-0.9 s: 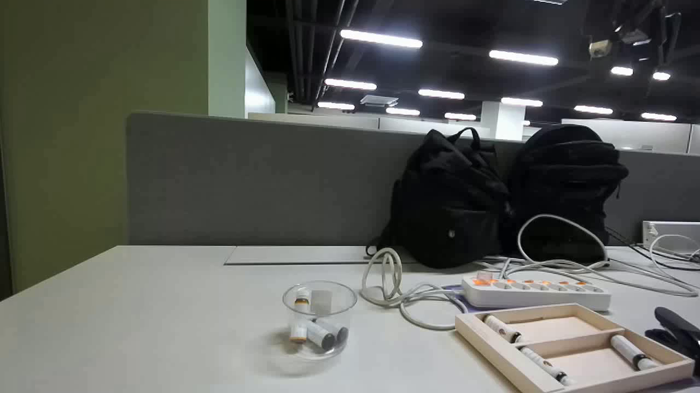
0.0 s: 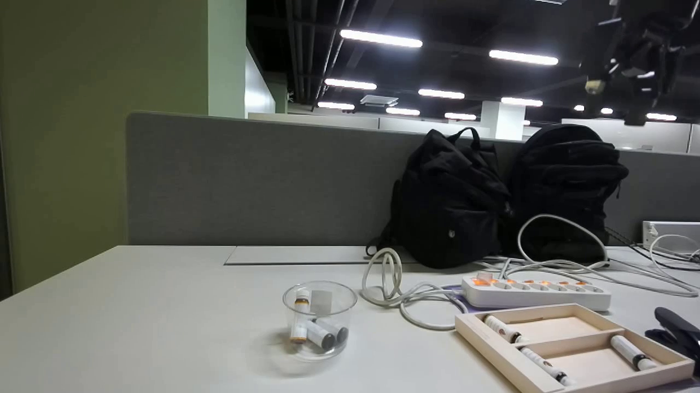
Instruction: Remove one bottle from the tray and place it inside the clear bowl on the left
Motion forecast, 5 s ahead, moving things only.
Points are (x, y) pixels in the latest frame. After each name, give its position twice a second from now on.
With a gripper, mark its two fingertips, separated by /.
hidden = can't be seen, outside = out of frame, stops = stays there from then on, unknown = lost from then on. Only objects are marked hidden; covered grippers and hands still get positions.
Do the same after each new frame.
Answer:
small white-labelled bottle with white cap: (632, 353) (632, 353) (632, 353) (632, 353) (632, 353) (632, 353) (632, 353) (632, 353) (632, 353) (627, 344) (592, 290)
black two-finger gripper: (592, 115)/(634, 123) (607, 199)/(658, 206) (613, 235)/(667, 242) (616, 275)/(673, 284) (619, 302)/(673, 311) (619, 320)/(674, 331) (612, 330)/(660, 334) (621, 359)/(668, 359) (626, 363)/(658, 360) (627, 357)/(645, 352) (590, 300)/(606, 296)

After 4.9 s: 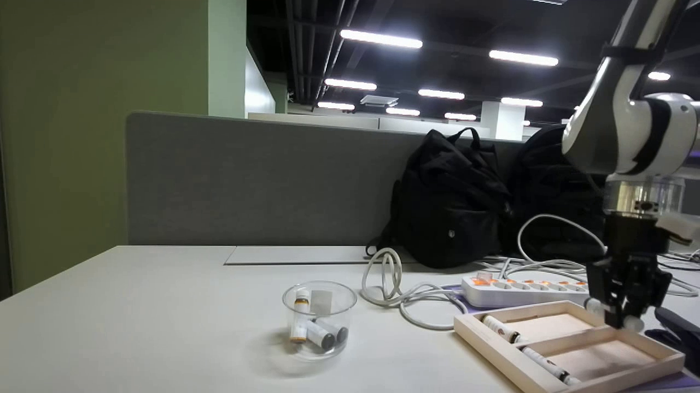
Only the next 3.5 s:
small white-labelled bottle with white cap: (614, 314) (532, 222) (492, 202) (454, 200) (411, 214) (368, 244) (339, 279) (326, 303)
black two-finger gripper: (612, 325)/(629, 321) (528, 229)/(543, 227) (489, 209)/(503, 208) (451, 207)/(464, 206) (408, 221)/(421, 220) (365, 251)/(378, 250) (340, 270)/(355, 276) (330, 278)/(348, 290)

